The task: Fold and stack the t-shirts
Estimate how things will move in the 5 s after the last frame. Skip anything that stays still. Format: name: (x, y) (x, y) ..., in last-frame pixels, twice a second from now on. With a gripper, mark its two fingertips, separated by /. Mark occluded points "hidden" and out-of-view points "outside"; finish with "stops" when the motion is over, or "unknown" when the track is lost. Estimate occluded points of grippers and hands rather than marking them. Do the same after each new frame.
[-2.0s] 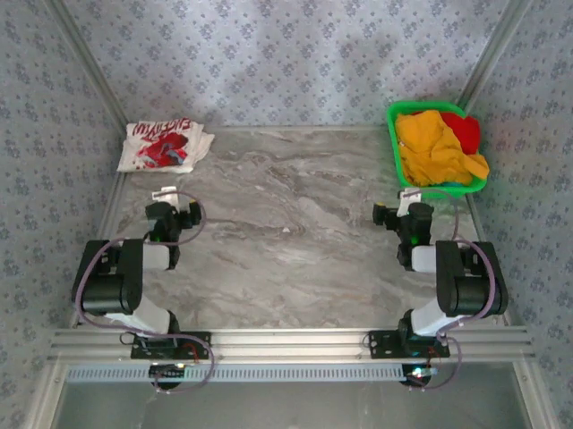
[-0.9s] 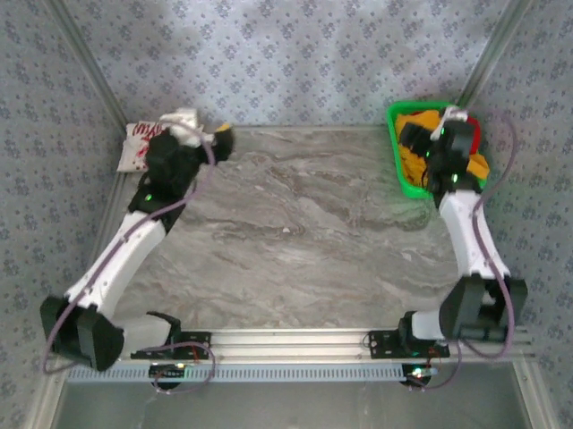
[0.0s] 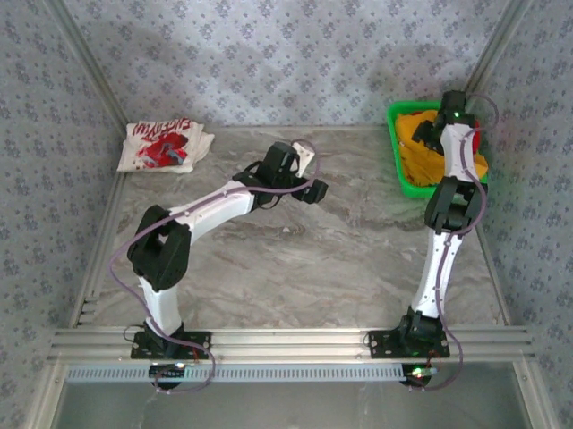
yellow printed t-shirt: (435, 152) (434, 150) (432, 151) (432, 151) (430, 151) (420, 128) (377, 102) (304, 122) (305, 163) (305, 188) (303, 192)
robot's left gripper: (298, 173)/(323, 186) (289, 173)/(315, 186) (277, 171)/(305, 183) (277, 178)/(304, 189) (278, 178)/(305, 190) (276, 177)/(304, 188) (248, 159)/(280, 169) (213, 166)/(247, 170) (200, 181)/(231, 181) (238, 209)/(261, 210) (258, 184)/(274, 179)
robot's right gripper: (419, 138)/(435, 147) (429, 134)/(430, 134) (452, 69)/(456, 72) (429, 124)/(447, 136) (431, 141)/(432, 142) (434, 86)/(435, 86) (381, 40)/(382, 41) (331, 44)/(332, 44) (336, 102)/(357, 105) (333, 146)/(345, 149) (325, 193)/(333, 195)

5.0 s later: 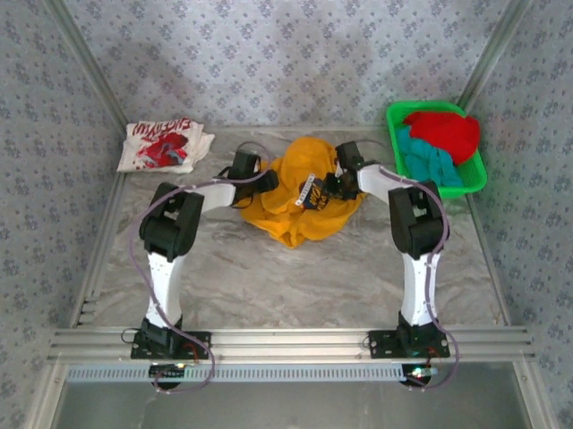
yellow printed t-shirt: (303, 192) (301, 220) (303, 218) (303, 218) (317, 222) (283, 240) (283, 240) (283, 240) (290, 235) (299, 249) (315, 255)
robot's left gripper: (258, 184)/(274, 180) (283, 145)/(300, 141) (219, 161)/(241, 155) (234, 215)/(252, 209) (278, 166)/(290, 162) (228, 141)/(246, 135) (240, 189)/(259, 184) (252, 192)/(257, 191) (256, 183)/(256, 183) (265, 191)/(273, 192) (276, 169)/(294, 172)
robot's right gripper: (325, 192)/(333, 194) (286, 237)/(300, 239) (298, 176)/(307, 177) (287, 185)/(287, 185) (315, 216)/(316, 217) (314, 177)/(323, 181) (346, 185)/(361, 192) (346, 181)/(347, 182) (361, 153)/(361, 153) (414, 205)/(415, 205) (422, 218)/(423, 219)

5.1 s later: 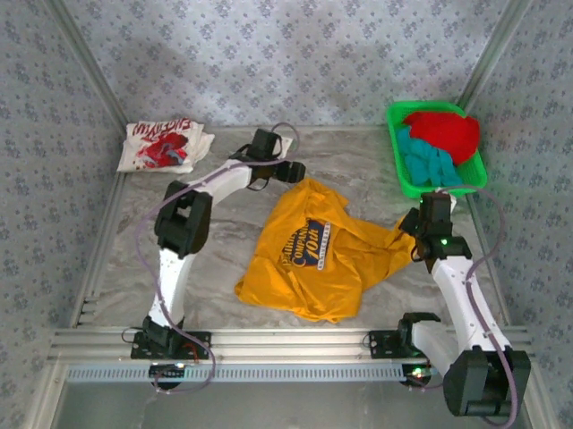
yellow printed t-shirt: (318, 256) (306, 242) (295, 228) (288, 201) (288, 192) (289, 223) (286, 231) stops
robot's left gripper: (284, 168)/(302, 172) (309, 191)/(316, 193) (258, 172)/(258, 172) (205, 144)/(206, 144) (151, 140)/(153, 141) (173, 129)/(174, 130) (209, 122)/(234, 129) (208, 160)/(236, 166) (216, 177)/(233, 180) (219, 188)/(238, 189) (225, 190)/(225, 190)
robot's right gripper: (418, 218)/(418, 219) (413, 213)/(414, 213) (392, 188)/(392, 188) (400, 140)/(400, 140) (461, 147)/(462, 147) (454, 129)/(455, 129) (385, 118)/(398, 122) (366, 156)/(372, 158) (360, 185)/(362, 186) (364, 194)/(366, 195) (363, 198)/(365, 200)

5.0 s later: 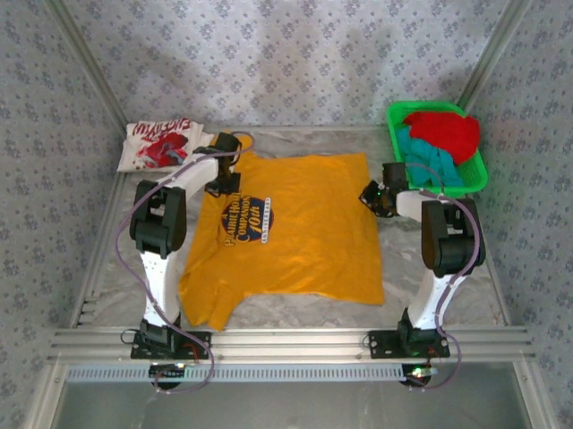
yellow printed t-shirt: (283, 229) (281, 228) (276, 228) (275, 228) (283, 218) (293, 203) stops
robot's left gripper: (225, 190)/(225, 190) (196, 184)/(196, 184) (166, 164)/(182, 168) (218, 184)/(226, 183) (238, 190)/(245, 187) (256, 158)/(263, 155) (218, 156)/(234, 151) (184, 254)/(201, 244) (214, 251)/(225, 245) (233, 199)/(239, 196) (205, 226)/(221, 218)
robot's right gripper: (363, 198)/(365, 199) (369, 201)/(369, 202) (371, 202)/(372, 203) (349, 179)/(349, 179) (357, 189)/(358, 189) (363, 170)/(364, 170) (358, 142)/(366, 147) (359, 228)/(370, 231) (361, 233)/(372, 236) (365, 225)/(376, 229) (365, 224)/(378, 228)

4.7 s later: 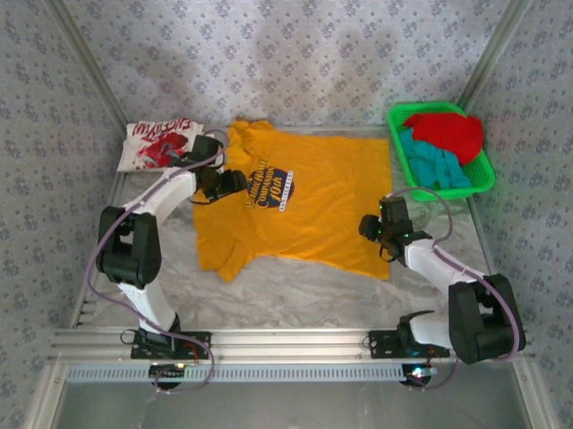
robot's left gripper: (227, 194)/(243, 187) (192, 260)/(209, 250) (204, 275)/(213, 270) (216, 241)/(216, 241) (241, 197)/(244, 196) (234, 209)/(245, 207) (249, 207)/(257, 205) (246, 203)/(251, 202) (242, 212)/(251, 209) (249, 208)/(249, 208) (237, 196)/(237, 196)
robot's right gripper: (365, 224)/(377, 228) (357, 226)/(370, 229) (321, 235)/(340, 226) (322, 234)/(342, 226) (325, 233)/(345, 225) (325, 234)/(346, 227) (326, 230)/(349, 222) (329, 227)/(353, 220) (331, 227)/(355, 220) (333, 226)/(357, 219) (363, 221)/(387, 225)

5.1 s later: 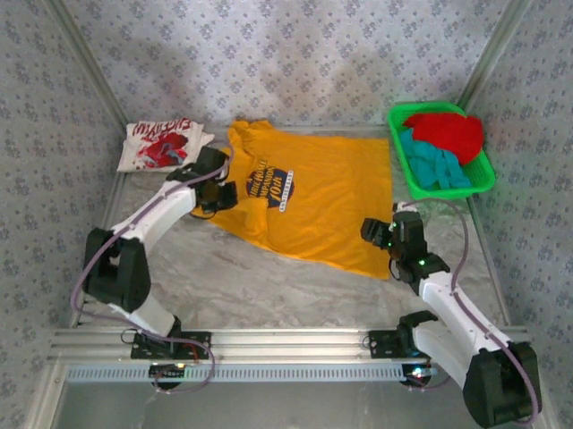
robot's left gripper: (230, 202)/(230, 202) (187, 250)/(187, 250) (195, 273)/(195, 273) (197, 271)/(197, 271) (196, 268)/(196, 268) (195, 264)/(195, 264) (200, 266)/(200, 266) (201, 265)/(201, 265) (199, 262)/(199, 262) (194, 258)/(194, 258) (206, 215)/(206, 215)
robot's right gripper: (368, 223)/(391, 229) (380, 255)/(397, 272) (374, 270)/(386, 288) (380, 281)/(386, 288) (383, 261)/(383, 262) (382, 265)/(386, 272) (380, 267)/(391, 282) (378, 264)/(383, 270) (390, 263)/(390, 264) (393, 266)/(393, 267) (393, 246)/(394, 246)

